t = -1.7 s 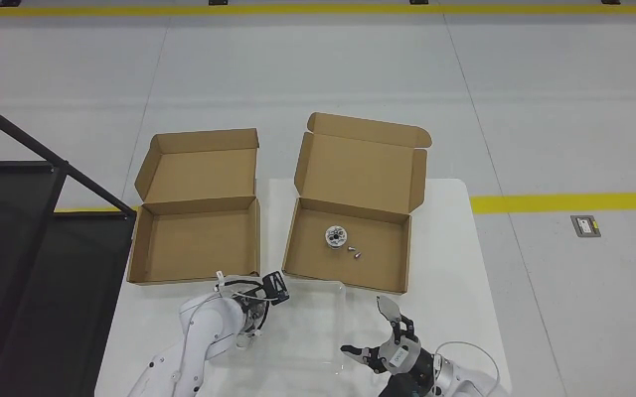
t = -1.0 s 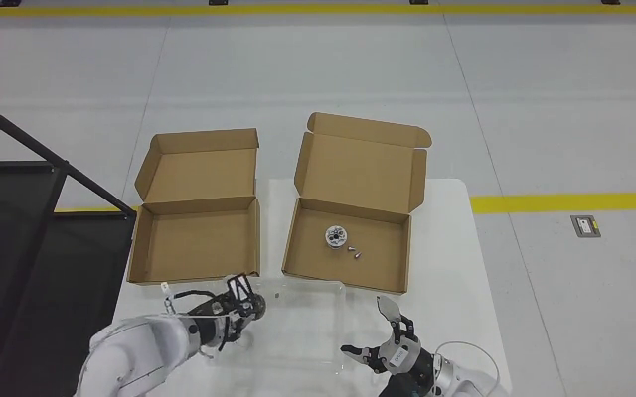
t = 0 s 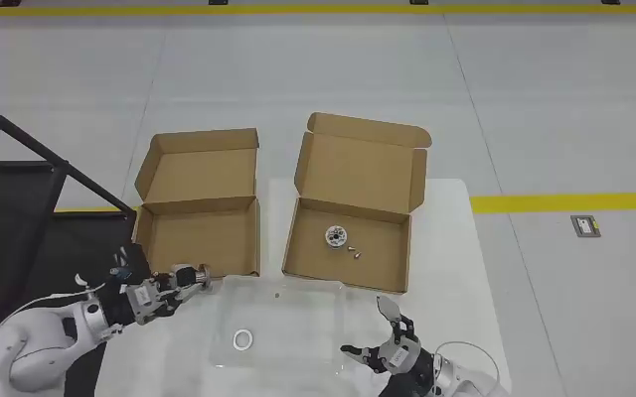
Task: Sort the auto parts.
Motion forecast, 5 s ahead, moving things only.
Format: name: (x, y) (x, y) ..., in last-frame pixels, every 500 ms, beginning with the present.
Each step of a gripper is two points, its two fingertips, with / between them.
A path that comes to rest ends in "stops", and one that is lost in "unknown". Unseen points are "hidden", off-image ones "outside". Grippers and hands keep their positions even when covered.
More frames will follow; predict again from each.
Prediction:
metal flanged hub: (203, 276) (194, 265) (186, 254) (182, 247) (184, 248) stops
robot's left gripper: (198, 272)/(203, 281) (175, 256)/(184, 261) (172, 255)/(180, 259) (176, 242)/(185, 245) (176, 238)/(196, 244) (187, 224)/(214, 240) (236, 279)/(253, 333) (243, 285)/(250, 357) (249, 291)/(249, 356) (252, 303)/(248, 341) (252, 309)/(246, 345)

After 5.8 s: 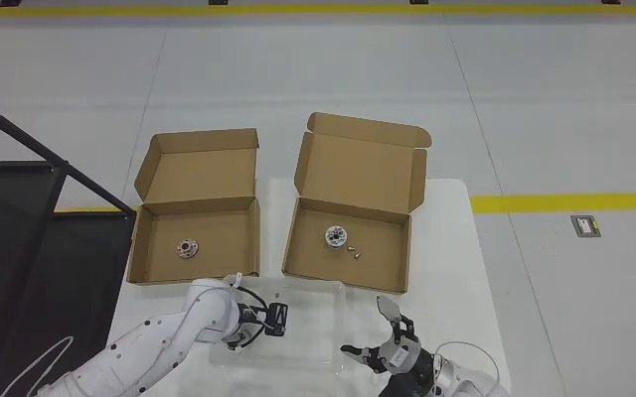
white ring: hidden hidden hidden hidden (257, 306) (237, 284) (217, 263) (210, 252) (213, 249) (216, 246) (217, 245)
robot's left gripper: (249, 314)/(242, 344) (249, 314)/(243, 345) (249, 314)/(245, 341) (256, 320)/(256, 321) (266, 287)/(266, 288) (222, 250)/(222, 251) (204, 243)/(205, 244) (209, 242)/(210, 242) (203, 231)/(223, 245) (199, 217)/(232, 242) (199, 228)/(240, 267)

